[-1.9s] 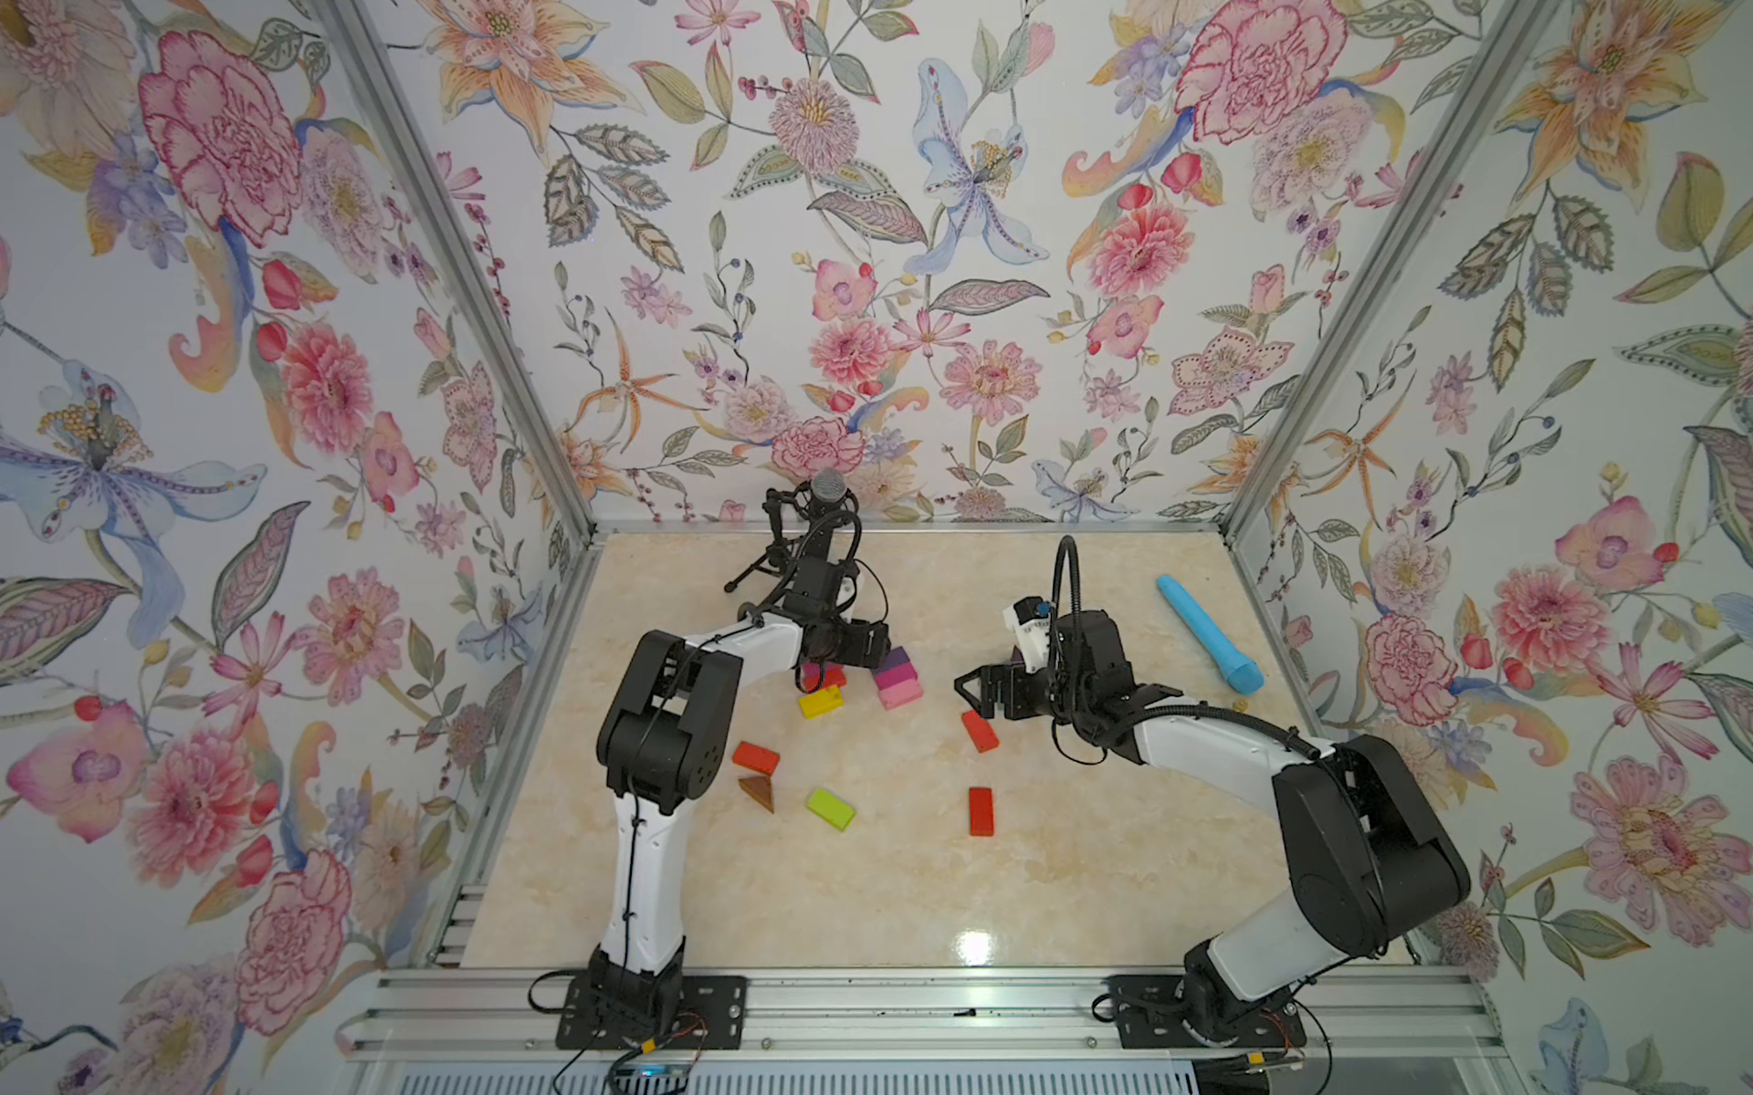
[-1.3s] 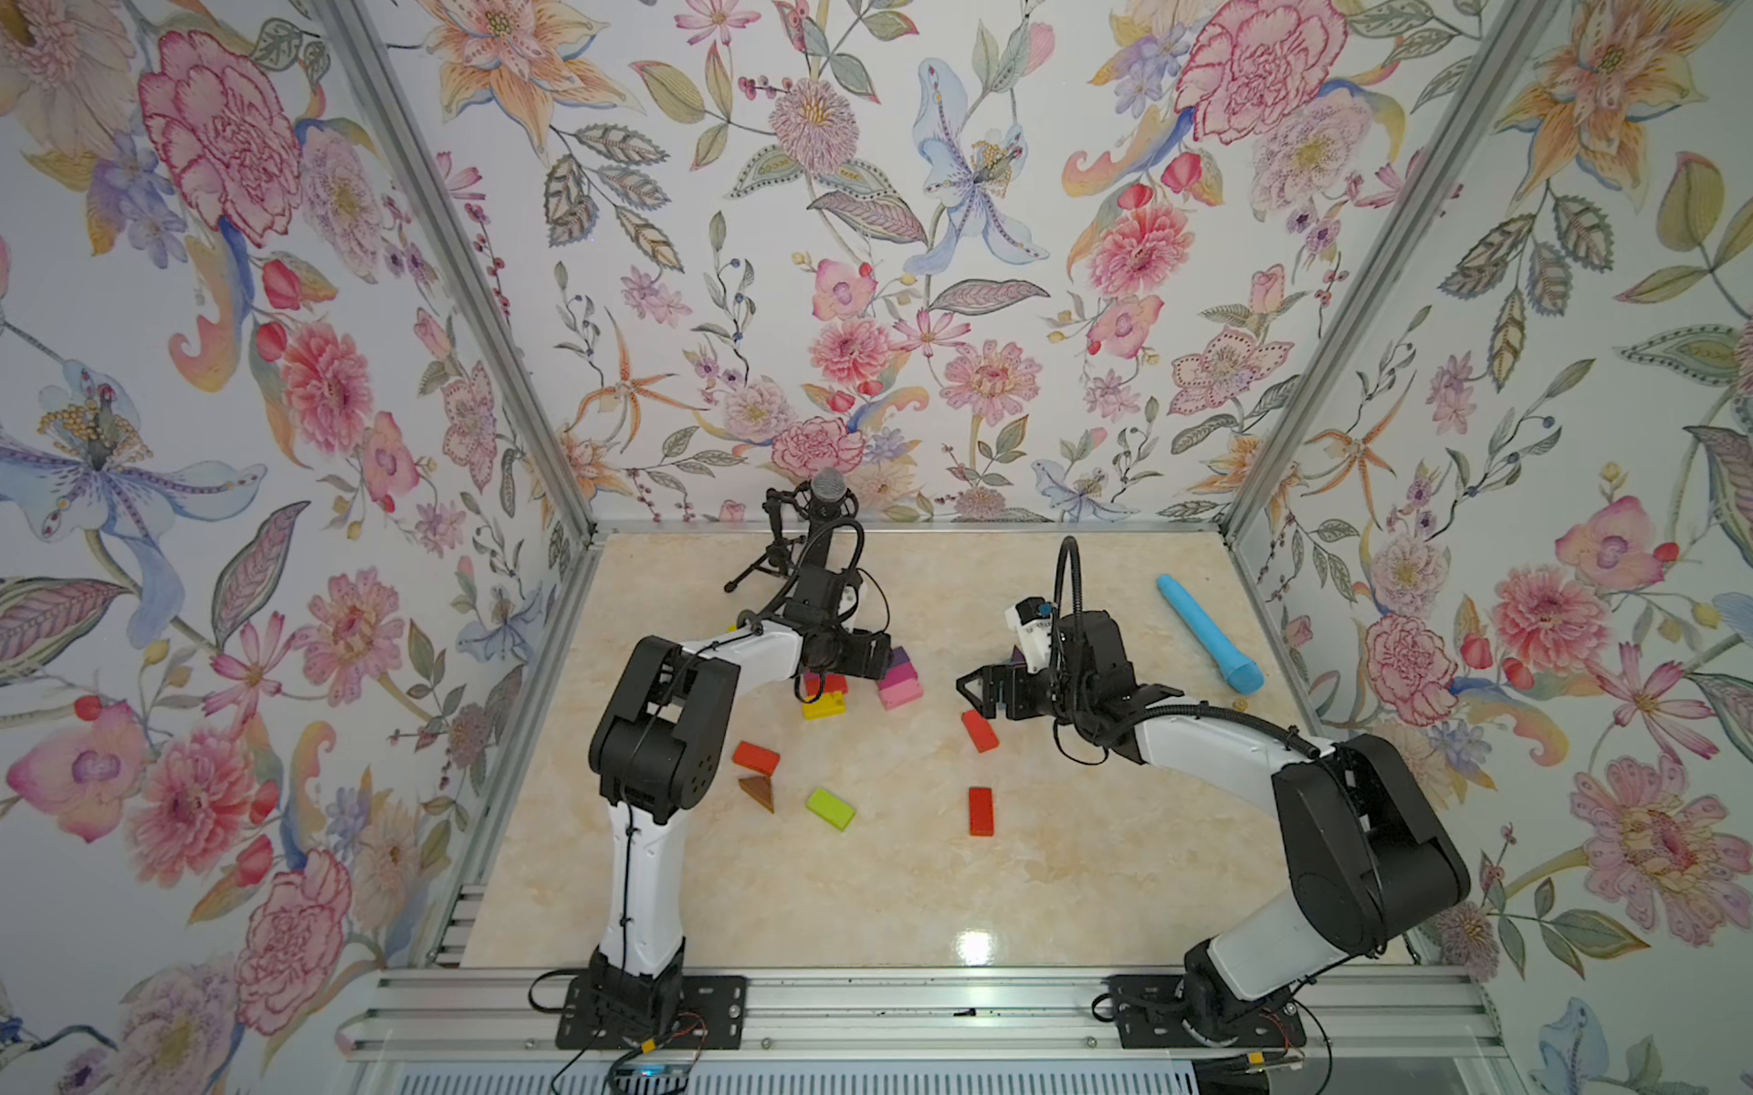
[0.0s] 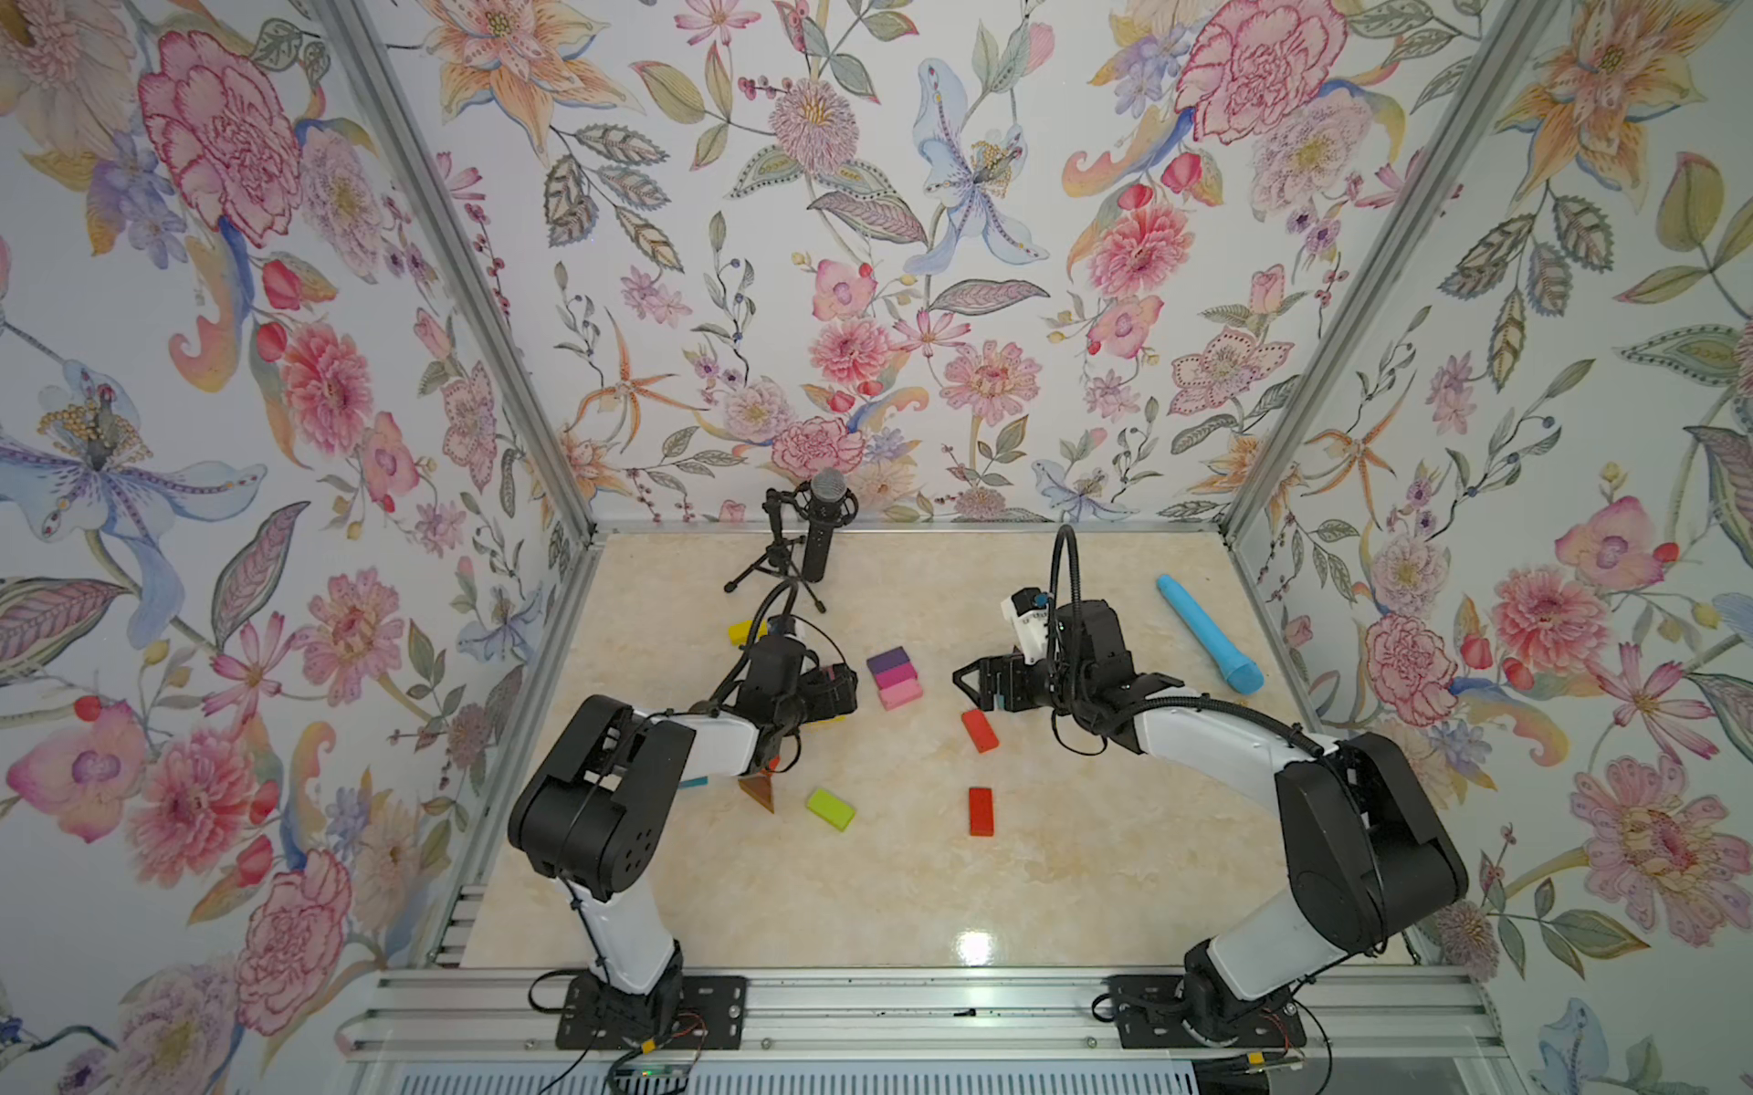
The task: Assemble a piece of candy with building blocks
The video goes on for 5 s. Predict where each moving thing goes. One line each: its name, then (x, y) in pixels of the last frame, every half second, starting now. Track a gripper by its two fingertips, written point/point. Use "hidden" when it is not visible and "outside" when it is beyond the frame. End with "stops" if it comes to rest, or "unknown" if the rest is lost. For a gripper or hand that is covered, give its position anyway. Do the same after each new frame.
robot's left gripper: (799, 687)/(855, 677) (789, 694)/(832, 666) (797, 686)/(831, 650) (798, 687)/(830, 645) (810, 683)/(843, 642) (822, 677)/(854, 637) (827, 676)/(859, 637) (796, 681)/(842, 650) (786, 675)/(839, 655) stops
robot's right gripper: (955, 677)/(1002, 670) (952, 681)/(998, 673) (956, 678)/(1001, 671) (961, 671)/(1005, 665) (961, 669)/(1004, 664) (961, 668)/(1004, 663) (961, 668)/(1004, 663) (917, 705)/(961, 694) (883, 717)/(926, 708) (867, 718)/(911, 711) (859, 708)/(899, 706)

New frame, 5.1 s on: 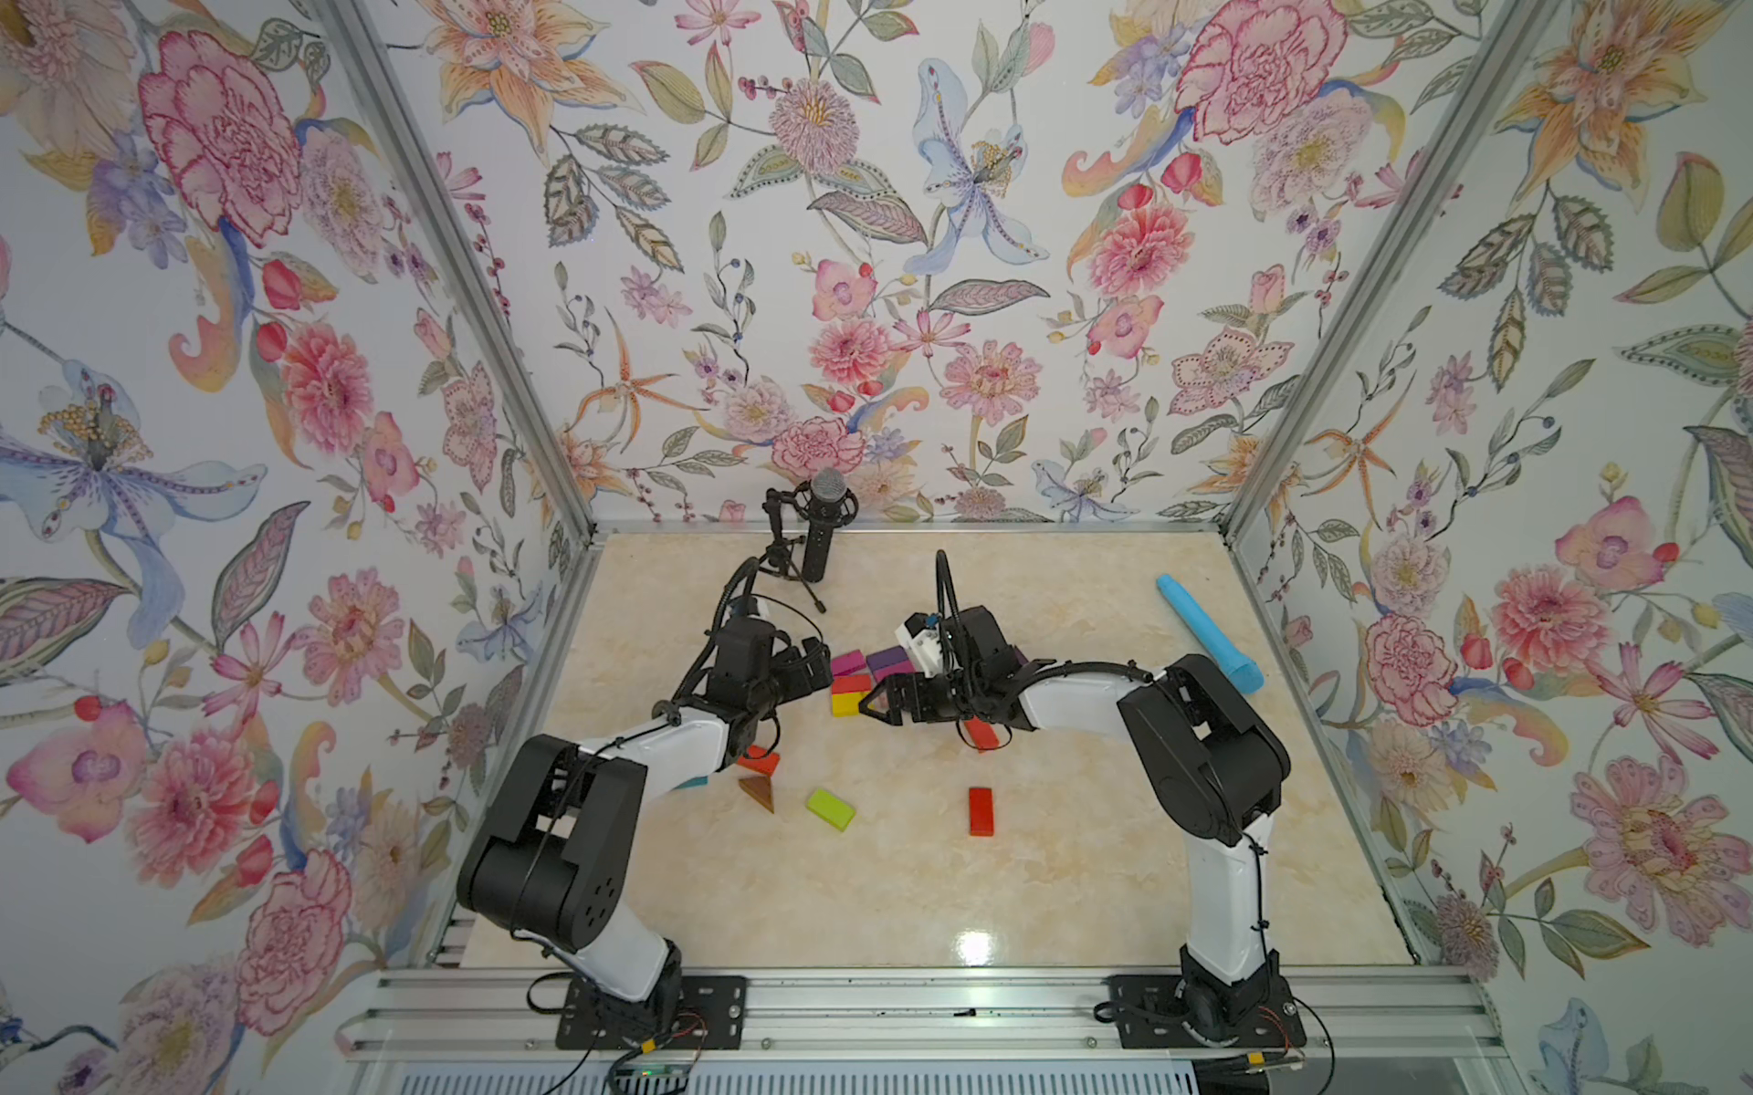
robot's left gripper: (771, 669)/(827, 650) (790, 613)/(849, 602) (846, 592)/(902, 590) (848, 622)/(902, 624) (850, 632)/(904, 637) (857, 637)/(911, 644) (861, 646)/(914, 654) (862, 653)/(916, 663) (830, 652)/(886, 646) (809, 690)/(855, 659) (806, 699)/(841, 657)
robot's right gripper: (860, 707)/(900, 705) (881, 716)/(922, 710) (936, 712)/(982, 703) (941, 711)/(987, 702) (944, 709)/(992, 700) (947, 706)/(995, 698) stops

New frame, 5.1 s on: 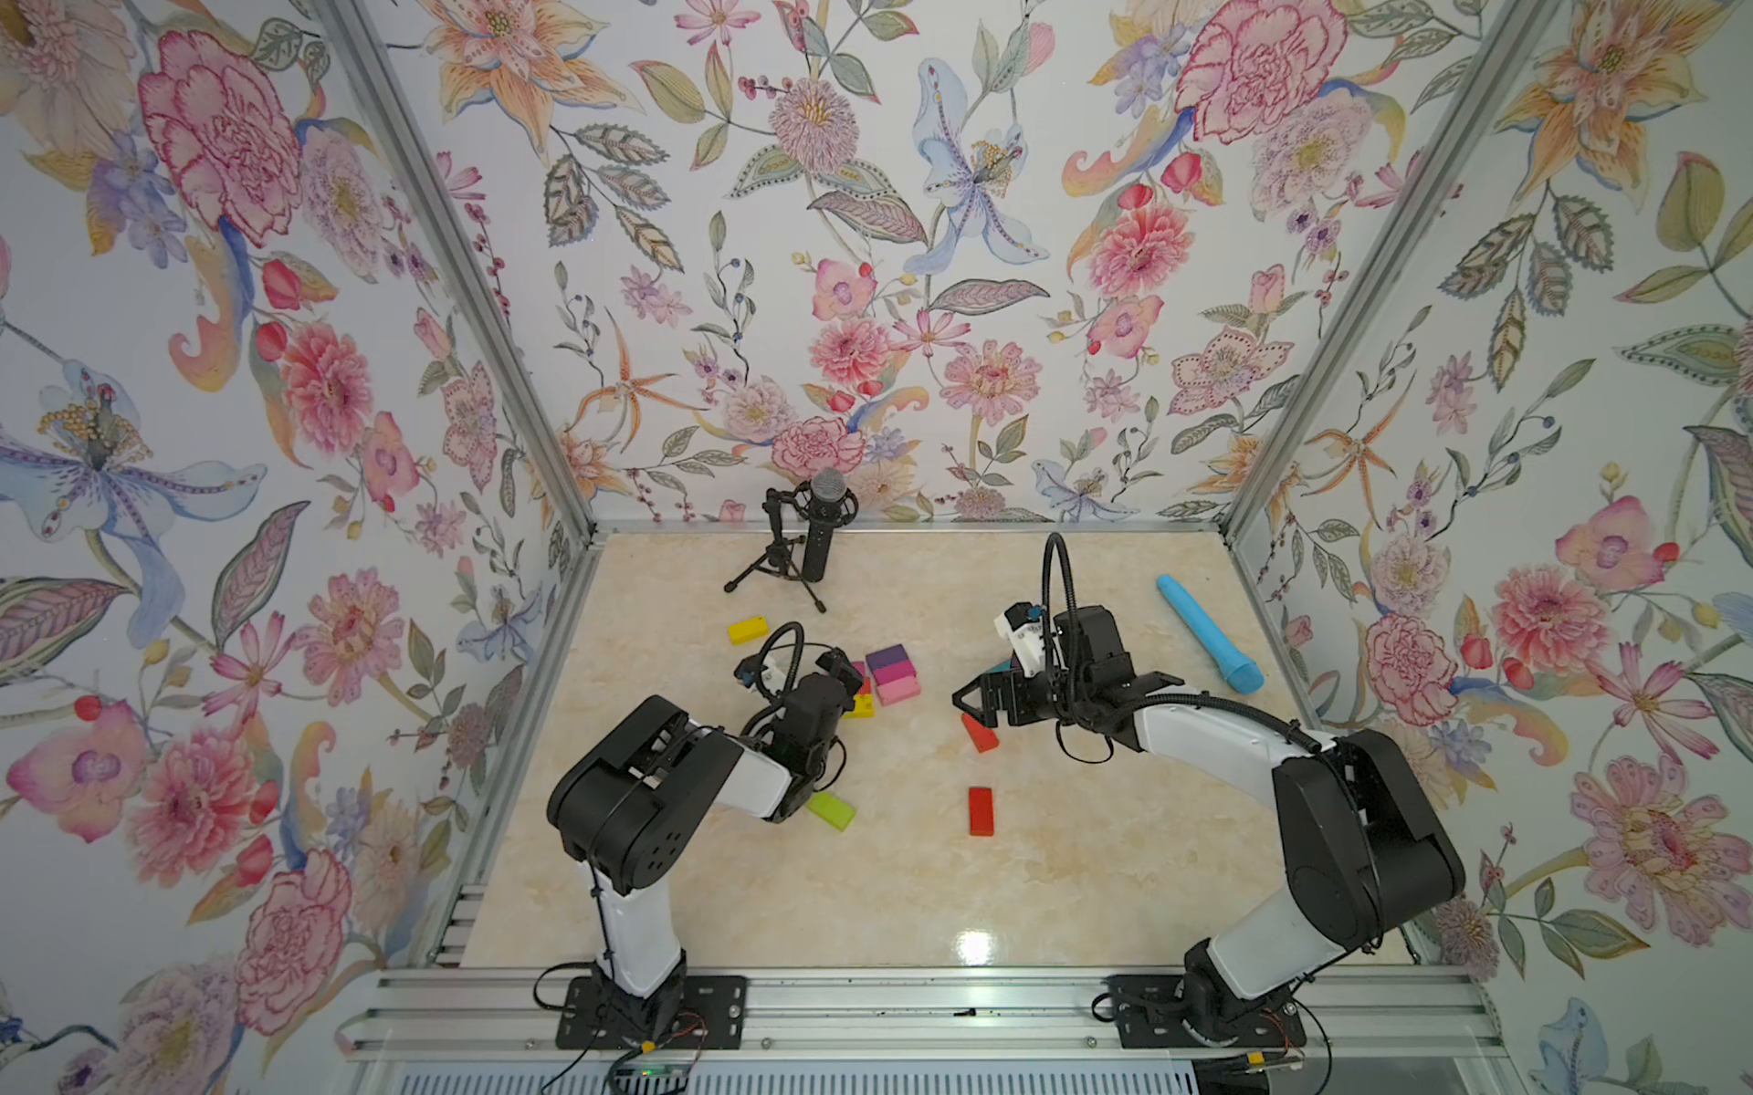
robot's left gripper: (806, 696)/(841, 653) (819, 684)/(852, 640) (829, 681)/(860, 636) (830, 680)/(863, 636) (832, 672)/(887, 651) (888, 715)/(933, 703) (905, 704)/(947, 693) (903, 698)/(948, 694) (894, 707)/(940, 707) (892, 704)/(937, 706) (861, 727)/(910, 731)

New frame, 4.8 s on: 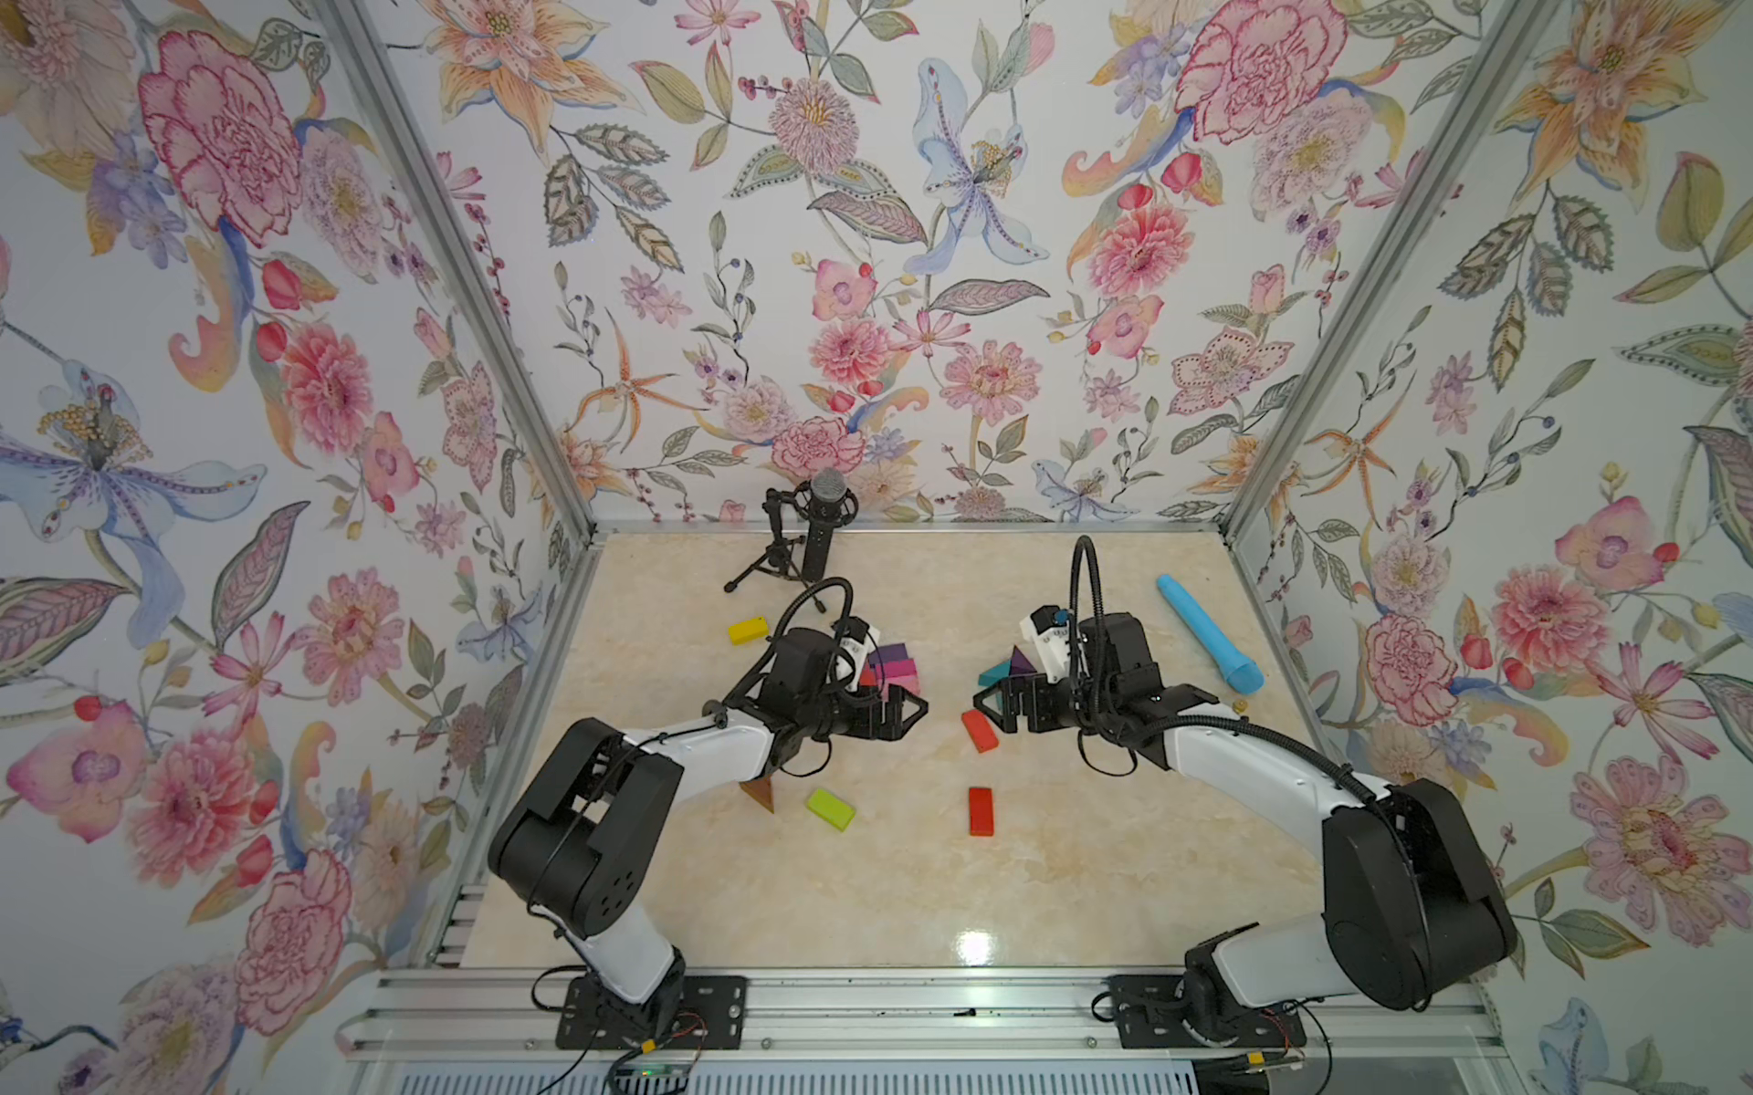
robot's left gripper: (878, 702)/(925, 708) (853, 732)/(903, 734) (859, 711)/(908, 713) (858, 710)/(906, 710) (810, 693)/(853, 669) (797, 675)/(825, 636) (812, 648)/(836, 607) (814, 654)/(838, 613) (824, 657)/(849, 615) stops

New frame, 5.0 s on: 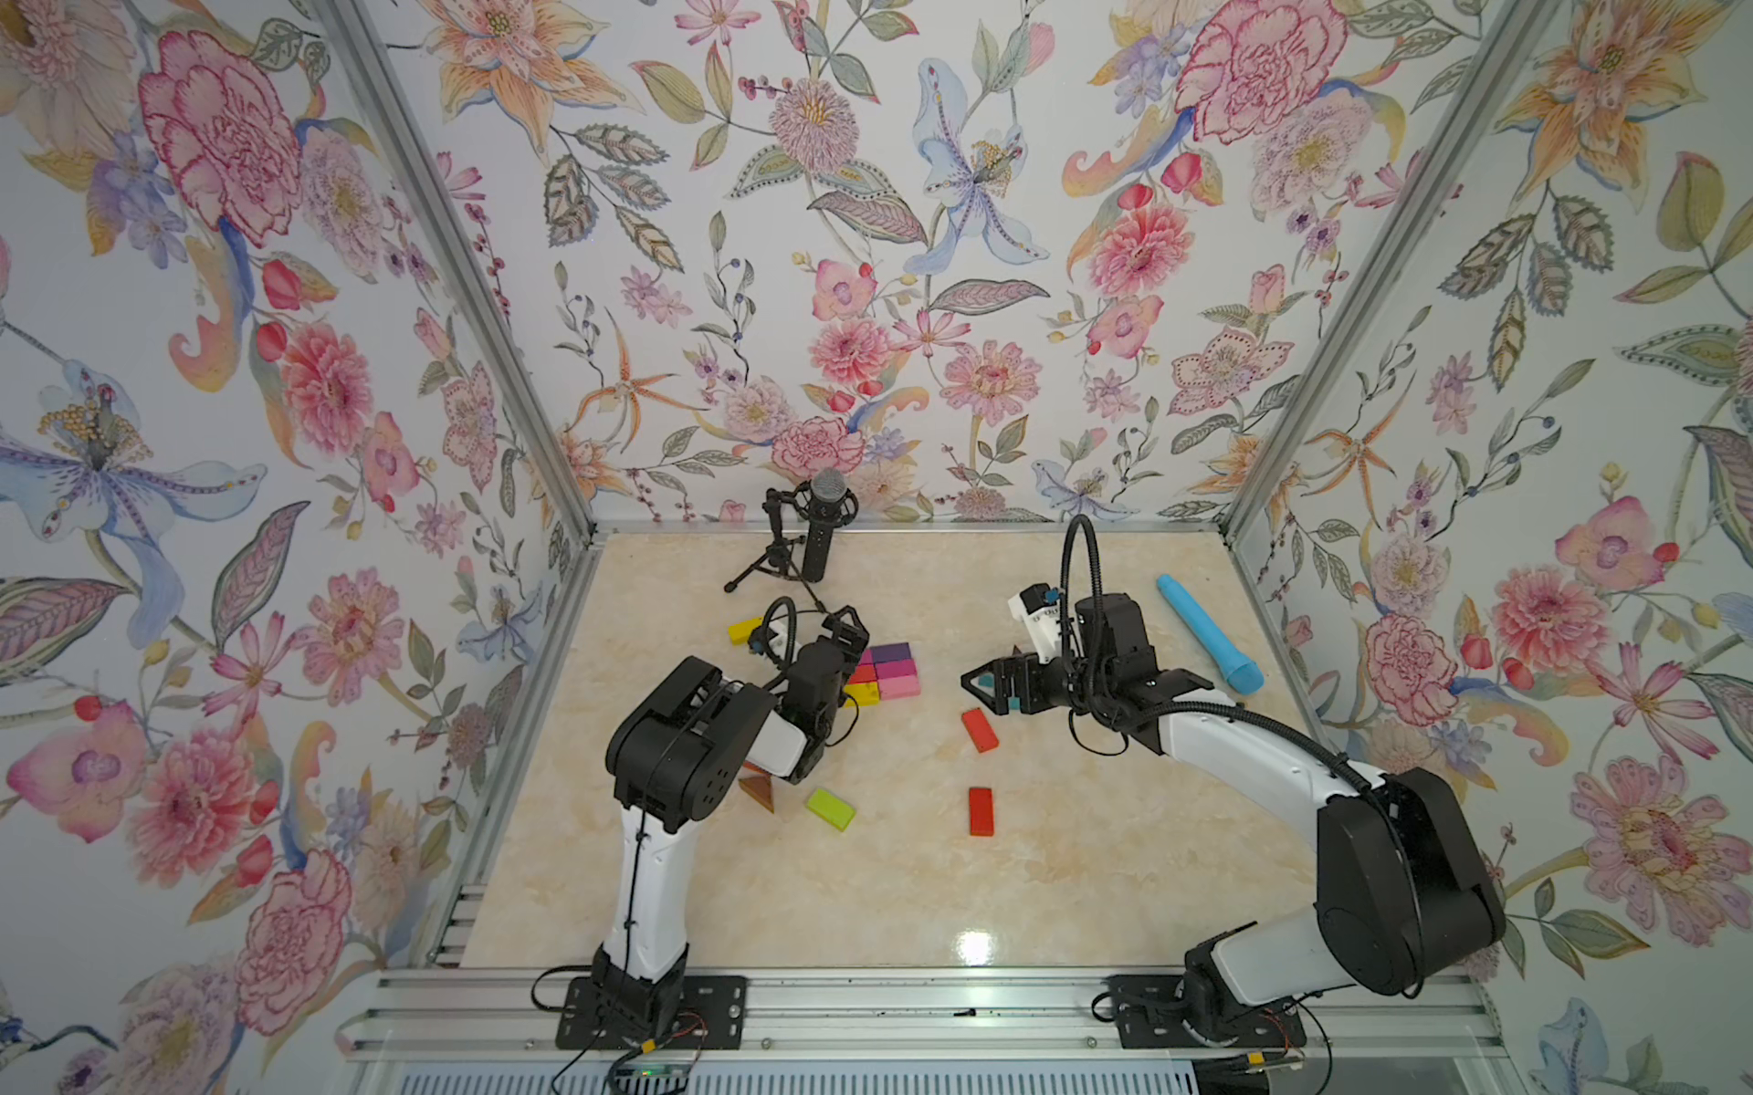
robot's left gripper: (828, 652)/(852, 610) (831, 650)/(855, 609) (799, 610)/(853, 585) (740, 703)/(802, 687) (706, 723)/(770, 706) (666, 793)/(730, 761) (679, 785)/(719, 755) (696, 744)/(735, 723) (703, 750)/(729, 741) (703, 750)/(727, 742) (727, 704)/(747, 697)
robot's right gripper: (962, 681)/(1008, 670) (963, 681)/(1008, 670) (968, 702)/(1016, 691) (917, 704)/(964, 685) (904, 721)/(948, 700) (882, 742)/(920, 714) (891, 731)/(930, 706) (905, 716)/(944, 695) stops

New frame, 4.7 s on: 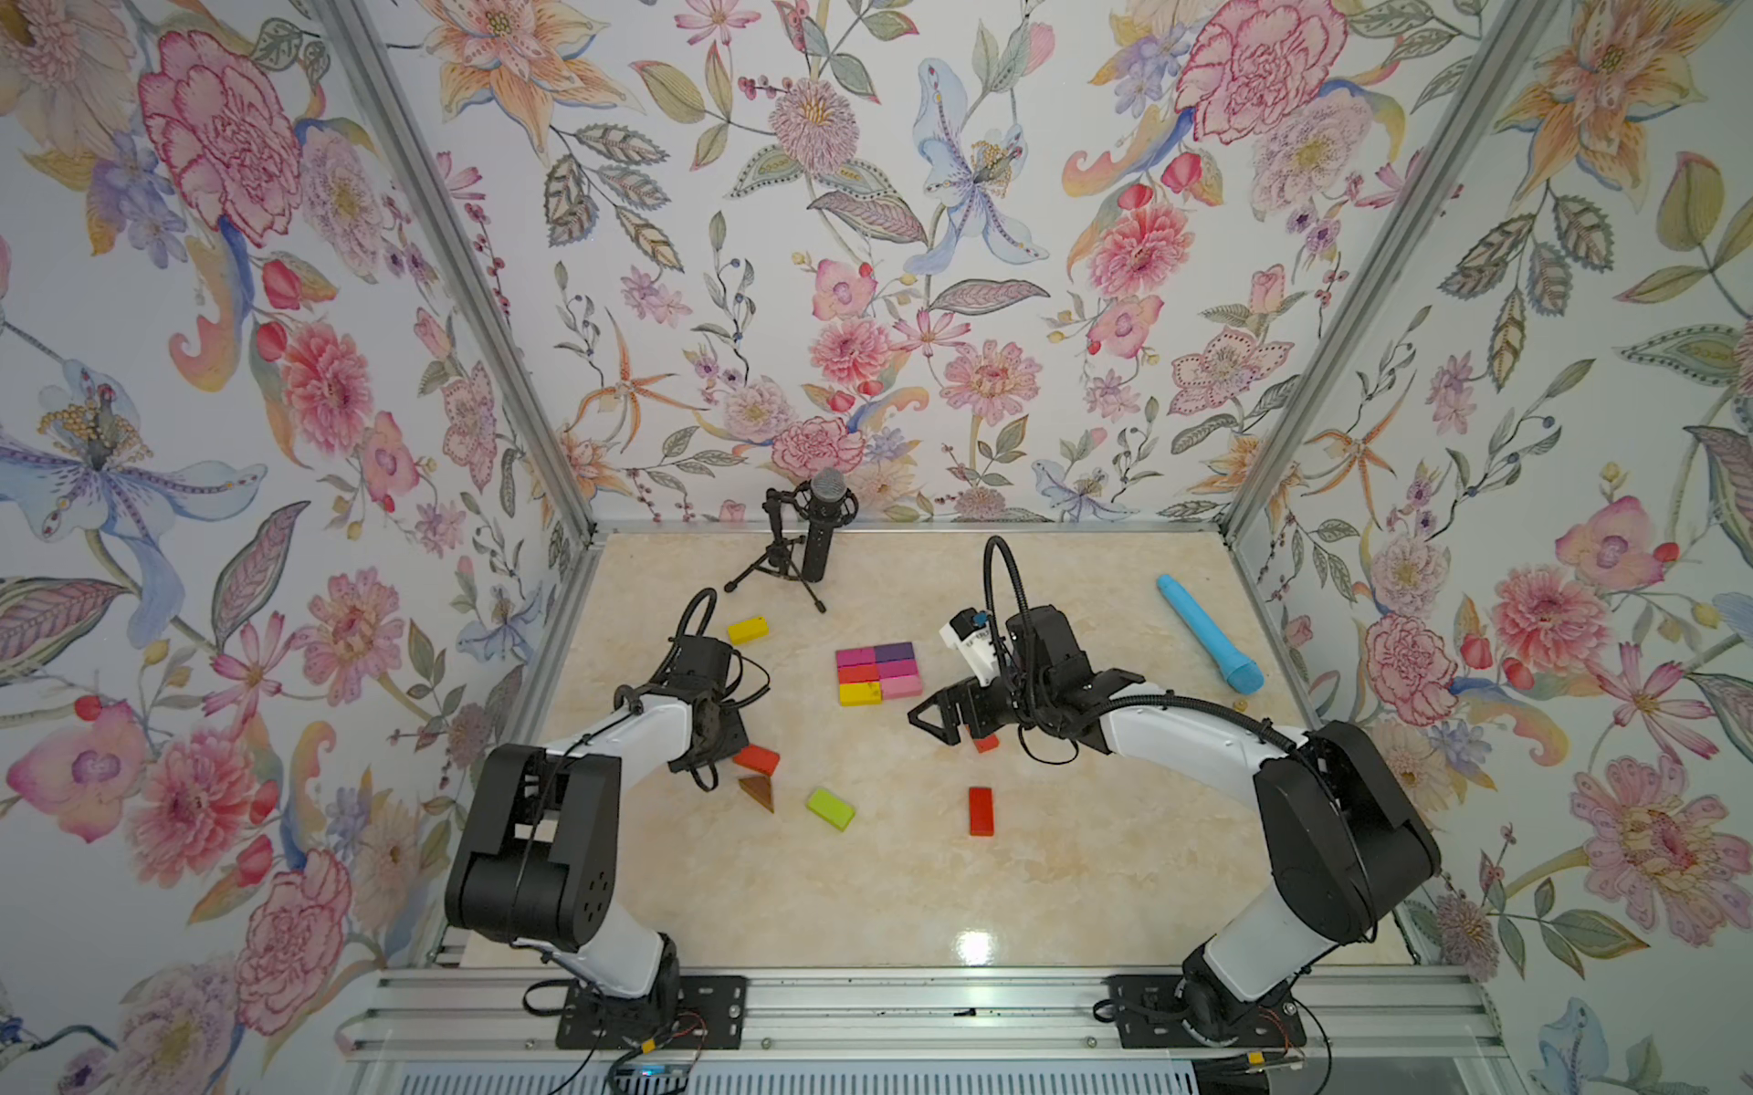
teal wedge block: hidden hidden (898, 726) (908, 742) (911, 747) (912, 747) (912, 747) (912, 747) hidden (885, 753) (898, 766)
robot's left gripper: (705, 749)/(725, 741) (822, 678)/(840, 675) (906, 737)/(921, 737) (903, 743)/(921, 744) (894, 739)/(918, 741) (910, 719)/(937, 725) (906, 727)/(934, 736) (910, 733)/(937, 744) (915, 737)/(933, 744) (879, 750)/(893, 751) (893, 763)/(904, 764)
robot's right gripper: (910, 717)/(951, 697) (918, 721)/(961, 707) (959, 733)/(1010, 728) (961, 734)/(1011, 729) (953, 746)/(1005, 735) (984, 761)/(1036, 755) (988, 760)/(1040, 755) (988, 760)/(1039, 755) (989, 759)/(1040, 754) (925, 793)/(970, 749) (878, 785)/(914, 733)

